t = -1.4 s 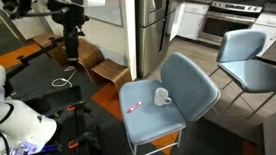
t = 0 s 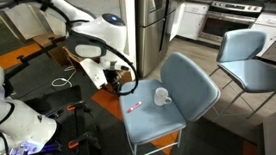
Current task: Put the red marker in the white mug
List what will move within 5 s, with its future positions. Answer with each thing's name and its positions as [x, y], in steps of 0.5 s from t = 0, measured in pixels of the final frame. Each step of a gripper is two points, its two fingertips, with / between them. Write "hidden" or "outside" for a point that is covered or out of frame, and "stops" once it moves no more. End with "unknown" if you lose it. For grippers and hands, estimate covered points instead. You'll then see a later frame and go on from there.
red marker: [134, 107] [134, 107] [134, 107] [134, 107] [134, 107] [134, 107] [134, 107] [139, 104] [142, 102] [147, 98] [150, 94]
gripper: [115, 92]/[106, 81] [127, 96]/[118, 88] [135, 102]/[127, 94] [134, 107]/[127, 99] [135, 112]/[128, 103] [133, 113]/[129, 107] [132, 111]/[131, 109] [137, 109]/[135, 108] [142, 107]/[140, 106] [149, 103]/[146, 102] [154, 99]/[151, 98]

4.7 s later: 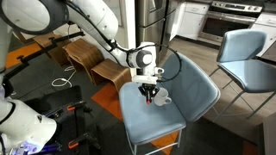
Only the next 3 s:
red marker: [148, 96] [151, 92] [154, 89] [158, 90] [161, 93] [162, 95] [163, 97]
gripper: [151, 102]/[148, 101] [155, 97]/[152, 97] [158, 93]/[155, 93] [162, 98]/[159, 98] [166, 97]/[163, 98] [168, 91]/[158, 93] [162, 86]/[150, 83]

